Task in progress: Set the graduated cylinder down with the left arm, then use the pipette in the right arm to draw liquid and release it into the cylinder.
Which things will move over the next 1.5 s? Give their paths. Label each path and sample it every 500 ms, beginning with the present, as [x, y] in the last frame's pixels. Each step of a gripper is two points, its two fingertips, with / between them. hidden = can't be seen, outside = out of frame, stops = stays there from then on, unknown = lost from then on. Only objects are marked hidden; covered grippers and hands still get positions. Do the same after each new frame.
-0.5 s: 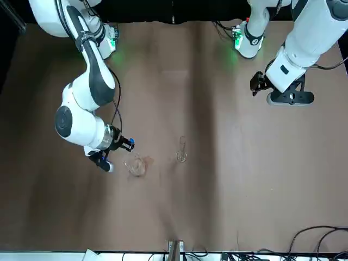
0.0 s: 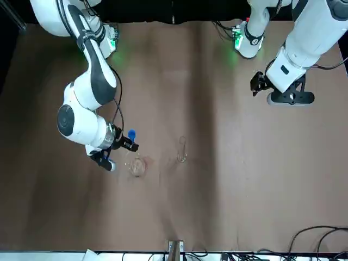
left gripper: [138, 146]/[135, 152] [127, 135]/[125, 141] [96, 112]/[94, 118] [63, 88]/[62, 94]

